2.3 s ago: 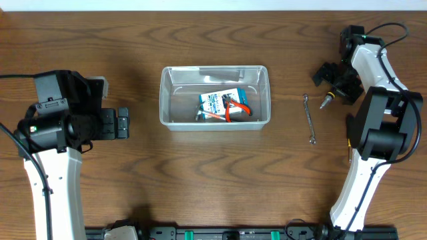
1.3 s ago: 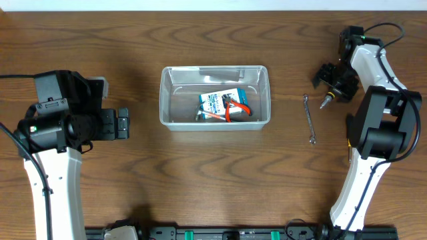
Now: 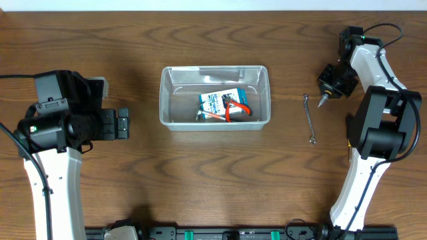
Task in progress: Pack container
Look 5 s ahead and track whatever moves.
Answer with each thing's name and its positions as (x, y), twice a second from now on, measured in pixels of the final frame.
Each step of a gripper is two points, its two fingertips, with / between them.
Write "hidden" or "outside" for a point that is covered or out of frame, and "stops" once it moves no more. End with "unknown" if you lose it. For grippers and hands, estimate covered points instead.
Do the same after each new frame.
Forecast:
stubby yellow and black screwdriver: (328, 93) (307, 75) (252, 59) (219, 81) (219, 86) (221, 87) stops
robot's right gripper: (325, 94)/(329, 97) (320, 80)/(327, 81) (239, 74)/(241, 68) (220, 89)/(220, 83) (224, 97)/(224, 89) (231, 94)/(240, 67) (310, 79)/(352, 73) (313, 104)/(348, 100) (297, 125)/(326, 120) stops

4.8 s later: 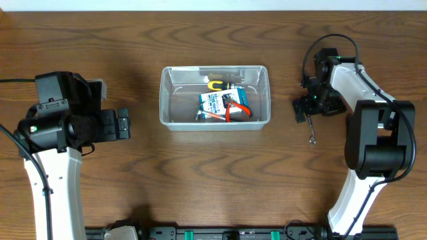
silver wrench: (310, 119) (310, 119) (310, 119) (311, 119) (312, 117) (307, 79) hidden hidden (206, 119) stops
robot's right gripper: (299, 121)/(327, 116) (304, 123)/(321, 120) (309, 122)/(316, 121) (311, 122)/(312, 121) (311, 120)/(311, 120) (307, 82)/(307, 82) (234, 80)/(234, 80) (206, 108)/(206, 108) (208, 118)/(208, 100) (223, 82)/(243, 54) (367, 73)/(410, 84)

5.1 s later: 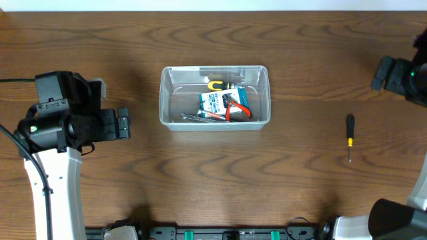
slim black and yellow screwdriver: (350, 137) (350, 137) (350, 137) (350, 137) (350, 137) (350, 137) (350, 137) (350, 137) (347, 132) (320, 115) (272, 114)
robot's left gripper: (91, 124)/(128, 121) (62, 135)/(98, 121) (44, 139)/(79, 119) (44, 138)/(79, 118) (45, 137)/(80, 118) (50, 133)/(86, 116) (56, 130)/(92, 116) (57, 129)/(93, 116) (57, 129)/(93, 116) (65, 126)/(100, 115) (65, 126)/(100, 115)
robot's right gripper: (375, 81)/(416, 96) (355, 112)/(389, 125) (342, 123)/(373, 131) (335, 133)/(365, 138) (341, 132)/(360, 135) (342, 132)/(359, 134) (344, 132)/(357, 134) (347, 133)/(353, 133) (347, 132)/(350, 132) (314, 85)/(317, 84) (236, 78)/(237, 75)

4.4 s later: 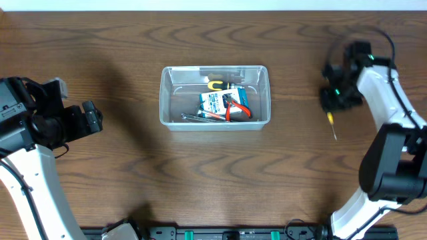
slim black and yellow screwdriver: (330, 115) (281, 114) (233, 114) (213, 115) stops
robot's left gripper: (65, 126)/(100, 115) (65, 126)/(100, 115) (65, 126)/(100, 115) (65, 126)/(100, 115) (78, 112)/(114, 107) (109, 102)/(146, 108) (106, 121)/(149, 134) (103, 165)/(146, 177) (104, 170)/(147, 182) stops
robot's right gripper: (322, 102)/(325, 102) (252, 77)/(253, 74) (206, 102)/(206, 99) (207, 115)/(208, 107) (209, 87)/(224, 60) (306, 45)/(342, 43) (311, 81)/(351, 80) (308, 153)/(348, 153) (310, 156)/(349, 157) (310, 156)/(349, 158) (333, 159)/(376, 162)

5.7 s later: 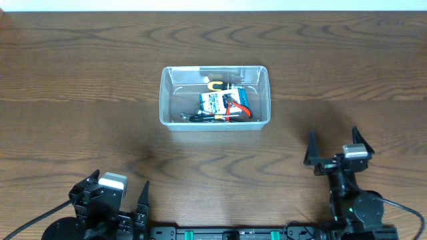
robot's left gripper: (104, 170)/(147, 182) (104, 170)/(147, 182) (104, 170)/(147, 182) (104, 170)/(147, 182) (104, 170)/(147, 182) (108, 176)/(151, 189) (123, 137)/(161, 149) (119, 134)/(156, 137) (114, 136)/(150, 135) stops

